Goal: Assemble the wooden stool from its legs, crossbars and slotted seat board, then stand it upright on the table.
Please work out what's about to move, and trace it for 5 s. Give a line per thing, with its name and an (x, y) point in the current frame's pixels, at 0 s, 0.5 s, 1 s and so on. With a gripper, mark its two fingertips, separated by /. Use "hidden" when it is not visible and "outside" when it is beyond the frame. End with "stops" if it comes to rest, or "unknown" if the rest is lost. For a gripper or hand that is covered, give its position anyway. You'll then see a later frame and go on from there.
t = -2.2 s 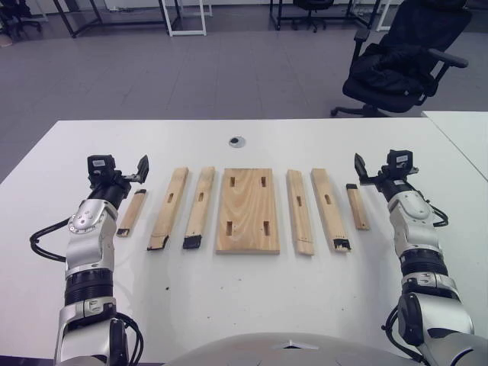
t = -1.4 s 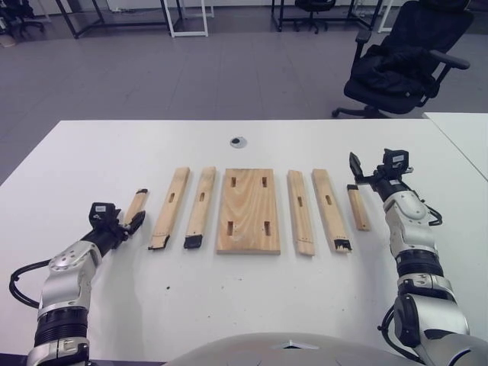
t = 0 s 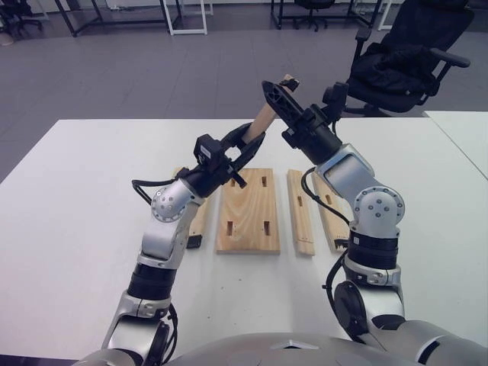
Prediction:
short wooden crossbar with two black ends: (268, 113) (270, 114) (318, 177) (314, 182) (312, 186) (313, 187) (313, 180) (317, 162) (291, 157) (255, 167) (225, 185)
slotted wooden leg: (300, 212) (300, 212) (300, 212) (304, 213) (307, 213) (309, 212) (309, 204) (309, 185) (276, 171) (229, 176) (189, 193)
left gripper: (252, 123)/(265, 133) (252, 124)/(265, 136) (207, 142)/(231, 154) (207, 142)/(231, 155) (209, 142)/(232, 156) (209, 141)/(233, 156) (207, 140)/(231, 154) (207, 140)/(231, 149) (227, 141)/(242, 140) (212, 155)/(220, 149) (176, 174)/(182, 168)
right gripper: (263, 82)/(278, 85) (267, 88)/(279, 92) (322, 159)/(332, 162) (310, 166)/(320, 167) (303, 175)/(317, 175) (300, 192)/(321, 186) (296, 201)/(318, 189) (302, 193)/(322, 184) (278, 186)/(295, 171) (265, 201)/(280, 179) (272, 218)/(287, 194)

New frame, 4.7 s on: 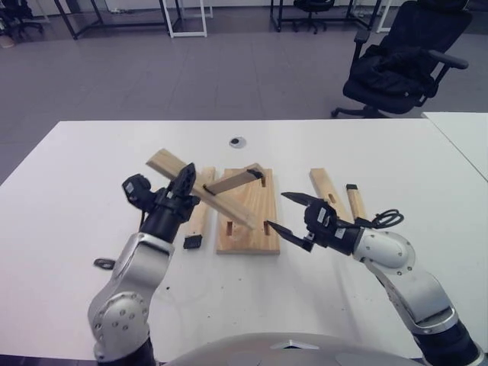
slotted wooden seat board: (248, 210) (247, 210) (249, 204) (271, 200) stops
short wooden crossbar with two black ends: (235, 179) (219, 189) (249, 191) (275, 191) stops
slotted wooden leg: (199, 207) (199, 207) hidden (201, 205) (201, 205) (201, 205) (201, 205) (218, 47) (294, 53) (348, 99) (357, 149)
slotted wooden leg: (201, 189) (181, 196) (210, 181) (233, 180) stops
left gripper: (185, 169)/(192, 162) (169, 177)/(175, 172) (201, 162)/(217, 159) (226, 142)/(249, 146) (211, 167)/(234, 170) (196, 193)/(219, 195) (181, 218)/(204, 220) (189, 75)/(216, 89) (231, 61)/(258, 86) (169, 41)/(208, 66) (195, 157)/(221, 178)
right gripper: (266, 220)/(281, 194) (276, 217)/(292, 194) (273, 209)/(290, 187) (291, 198)/(307, 175) (294, 202)/(310, 181) (297, 206)/(313, 187) (300, 210)/(316, 193) (359, 40)/(378, 34) (345, 10)/(362, 11) (376, 61)/(390, 64) (375, 119)/(386, 124)

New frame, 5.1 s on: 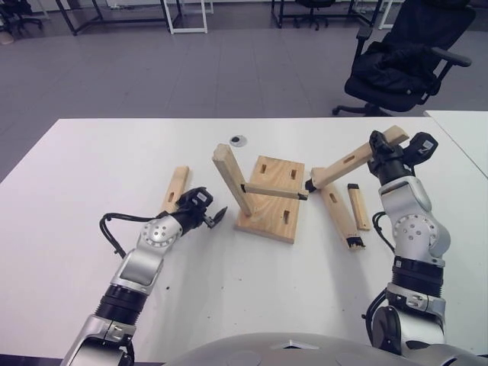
slotted wooden seat board: (271, 200) (260, 194) (260, 194) (261, 194) (260, 196) (253, 198) (251, 199) (252, 200) (253, 200) (257, 200) (259, 199)
short wooden crossbar with two black ends: (275, 191) (278, 183) (278, 183) (279, 183) (280, 185) (265, 189) (261, 191) (260, 191) (261, 191) (265, 191) (267, 191)
slotted wooden leg: (357, 159) (332, 151) (330, 160) (327, 167) (317, 170) (304, 174) (301, 177) (300, 180) (301, 180) (305, 181) (307, 182)
slotted wooden leg: (233, 180) (239, 186) (241, 186) (242, 187) (244, 190) (229, 192) (223, 192) (221, 191) (222, 190) (226, 188) (228, 186)
left gripper: (204, 188)/(227, 207) (214, 201)/(239, 223) (213, 183)/(238, 203) (211, 167)/(237, 186) (209, 164)/(238, 184) (194, 143)/(228, 145) (167, 132)/(206, 131) (136, 125)/(181, 124) (163, 160)/(203, 161) (171, 156)/(210, 159) (182, 125)/(219, 134)
right gripper: (374, 131)/(384, 136) (348, 126)/(358, 131) (343, 130)/(354, 135) (334, 138)/(345, 141) (305, 158)/(319, 159) (281, 172)/(306, 165) (317, 131)/(340, 124) (367, 76)/(385, 73) (316, 140)/(338, 134) (316, 149)/(339, 138) (332, 118)/(353, 106)

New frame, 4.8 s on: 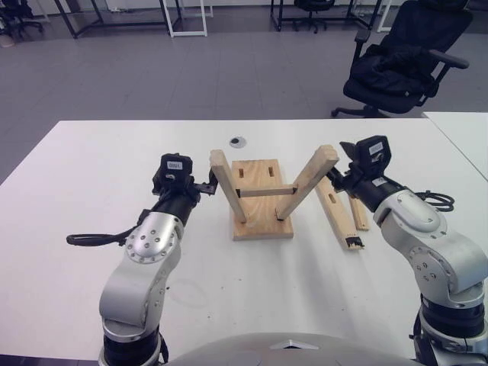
slotted wooden seat board: (259, 199) (259, 199) (260, 191) (249, 207) (243, 220) (255, 223) (267, 223) (273, 220) stops
short wooden crossbar with two black ends: (267, 191) (267, 191) (265, 183) (229, 192) (203, 196) (222, 179) (248, 161) (265, 156) (270, 155) stops
short wooden crossbar with one black end: (358, 207) (358, 207) (358, 207) (358, 207) (358, 207) (358, 207) (358, 207) (358, 207) (366, 202) (290, 111) (235, 71)
slotted wooden leg: (307, 182) (307, 182) (304, 178) (257, 205) (224, 218) (245, 178) (276, 146) (296, 145) (301, 145) stops
slotted wooden leg: (228, 186) (228, 186) (227, 178) (202, 176) (185, 175) (197, 174) (217, 164) (233, 154) (238, 153) stops
left gripper: (178, 153)/(214, 162) (188, 83)/(227, 92) (202, 79)/(241, 88) (192, 161)/(220, 180) (187, 223)/(205, 250) (202, 208)/(216, 237) (217, 191)/(231, 218) (215, 176)/(234, 197) (185, 146)/(214, 160) (195, 44)/(219, 45) (221, 21)/(235, 16)
right gripper: (319, 156)/(340, 142) (353, 59)/(374, 52) (326, 84)/(347, 82) (311, 142)/(329, 131) (298, 191)/(313, 172) (295, 203)/(302, 184) (294, 210)/(298, 193) (324, 207)/(335, 197) (359, 203)/(375, 200) (284, 119)/(299, 104) (229, 81)/(243, 59)

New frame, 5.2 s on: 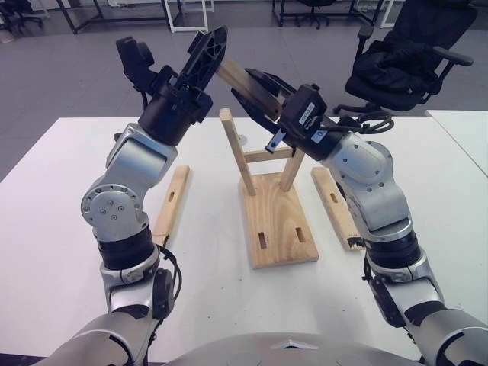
short wooden crossbar with one black end: (238, 80) (144, 148) (145, 182) (146, 184) (148, 183) (150, 182) (152, 181) (156, 181) (156, 181) (191, 131) (225, 80)
slotted wooden leg: (169, 208) (169, 208) (169, 208) (169, 208) (168, 208) (168, 208) (167, 208) (165, 207) (165, 207) (212, 156) (258, 106)
left gripper: (213, 32)/(226, 26) (122, 122)/(132, 117) (124, 164)/(133, 160) (125, 165)/(135, 161) (130, 165)/(139, 160) (135, 163)/(143, 160) (140, 162)/(148, 159) (149, 163)/(158, 162) (146, 201)/(171, 203) (183, 163)/(206, 172) (220, 126)/(242, 141)
right gripper: (231, 89)/(245, 69) (327, 99)/(353, 84) (343, 156)/(365, 147) (335, 159)/(356, 150) (331, 161)/(353, 151) (329, 162)/(350, 153) (327, 164)/(348, 154) (323, 160)/(342, 149) (323, 156)/(344, 145) (315, 96)/(334, 89) (307, 36)/(324, 33)

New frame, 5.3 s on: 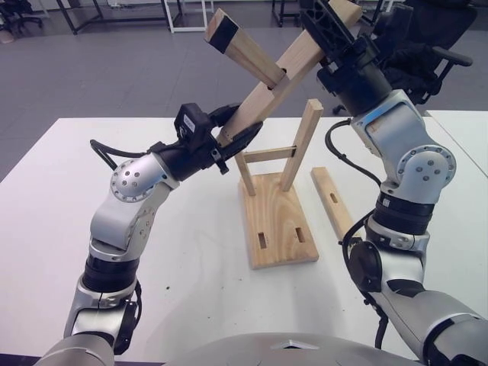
slotted wooden seat board: (277, 220) (277, 220) (277, 220) (278, 221) (277, 220) (275, 217) (273, 215) (273, 213) (271, 209) (267, 204) (268, 203)
short wooden crossbar with two black ends: (270, 155) (270, 155) (270, 155) (269, 156) (266, 155) (261, 154) (256, 152) (255, 151) (254, 148) (254, 143) (257, 140)
short wooden crossbar with one black end: (246, 50) (292, 138) (319, 193) (305, 202) (297, 204) (293, 202) (289, 201) (290, 199) (284, 196) (276, 192) (278, 191)
slotted wooden leg: (285, 76) (320, 152) (347, 198) (343, 194) (338, 190) (332, 187) (327, 184) (326, 182) (322, 179) stops
slotted wooden leg: (301, 145) (301, 145) (301, 145) (300, 146) (295, 145) (289, 142) (283, 139) (281, 137) (280, 135) (282, 132) (287, 130)
slotted wooden leg: (238, 153) (238, 153) (238, 153) (238, 155) (235, 155) (231, 155) (227, 155) (225, 154) (224, 150) (224, 143) (227, 140)
slotted wooden leg: (336, 209) (336, 209) (336, 209) (336, 209) (336, 209) (336, 209) (336, 209) (336, 209) (336, 209) (351, 175) (380, 108)
left gripper: (242, 104)/(263, 122) (225, 157)/(246, 181) (194, 166)/(222, 183) (194, 170)/(222, 186) (189, 166)/(218, 181) (181, 158)/(212, 171) (172, 150)/(206, 161) (186, 152)/(218, 162) (202, 159)/(229, 170) (197, 150)/(222, 161) (173, 120)/(201, 130)
right gripper: (303, 0)/(318, 0) (335, 101)/(348, 105) (357, 160)/(368, 164) (344, 157)/(356, 157) (334, 155)/(347, 153) (327, 153)/(339, 151) (319, 151)/(332, 148) (334, 161)/(353, 158) (338, 185)/(362, 182) (341, 181)/(365, 177) (371, 123)/(396, 118)

